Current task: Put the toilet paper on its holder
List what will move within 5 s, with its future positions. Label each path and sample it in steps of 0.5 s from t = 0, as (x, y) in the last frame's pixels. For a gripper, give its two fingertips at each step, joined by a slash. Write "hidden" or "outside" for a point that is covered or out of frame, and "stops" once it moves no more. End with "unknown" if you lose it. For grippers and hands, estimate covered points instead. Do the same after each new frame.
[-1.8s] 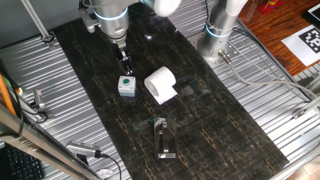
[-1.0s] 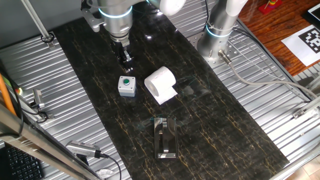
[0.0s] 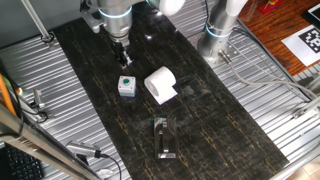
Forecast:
gripper: (123, 67)/(123, 67) (123, 68)/(123, 68) (124, 67)/(124, 67) (123, 68)/(123, 68) (117, 70)/(117, 70) (117, 70)/(117, 70) (117, 69)/(117, 69) (125, 72)/(125, 72) (141, 75)/(141, 74) (148, 80)/(145, 75) (151, 80)/(147, 74)

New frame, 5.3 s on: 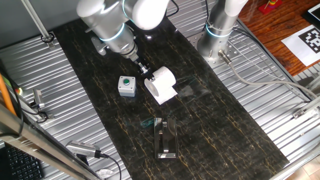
gripper: (153, 80)/(147, 73) (153, 81)/(145, 71) (154, 81)/(146, 70) (154, 81)/(146, 70) (154, 82)/(147, 71) (162, 81)/(153, 71) (166, 80)/(155, 71) (166, 81)/(155, 72) (166, 82)/(156, 74) stops

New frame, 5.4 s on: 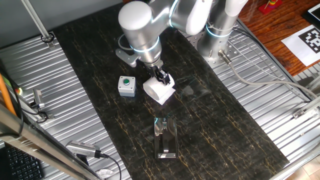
white toilet paper roll: (159, 87) (158, 89) (158, 93) (158, 95) (159, 96) (160, 96) (160, 96) (159, 95) (159, 96) (159, 96) (160, 98)
gripper: (165, 84)/(154, 78) (165, 84)/(153, 80) (164, 89)/(150, 87) (165, 89)/(151, 89) stops

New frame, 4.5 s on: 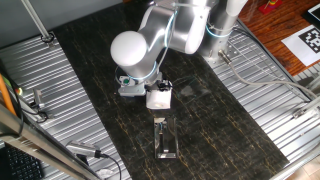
white toilet paper roll: (159, 96) (160, 98) (162, 102) (163, 107) (164, 112) (166, 119) (168, 123) stops
gripper: (165, 90)/(151, 91) (166, 92)/(152, 92) (168, 98)/(154, 98) (170, 104)/(156, 104) (172, 110)/(157, 109) (175, 118)/(161, 116) (176, 118)/(161, 116) stops

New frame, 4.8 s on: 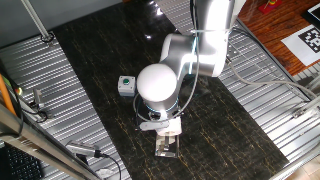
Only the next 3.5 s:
white toilet paper roll: (168, 123) (168, 123) (168, 130) (169, 136) (168, 137) (167, 138) (166, 137) (165, 136)
gripper: (175, 116)/(161, 118) (176, 117)/(161, 119) (176, 127)/(161, 127) (178, 131)/(162, 130) (177, 134)/(162, 133) (177, 132)/(161, 132) (179, 126)/(155, 126) (174, 113)/(153, 110)

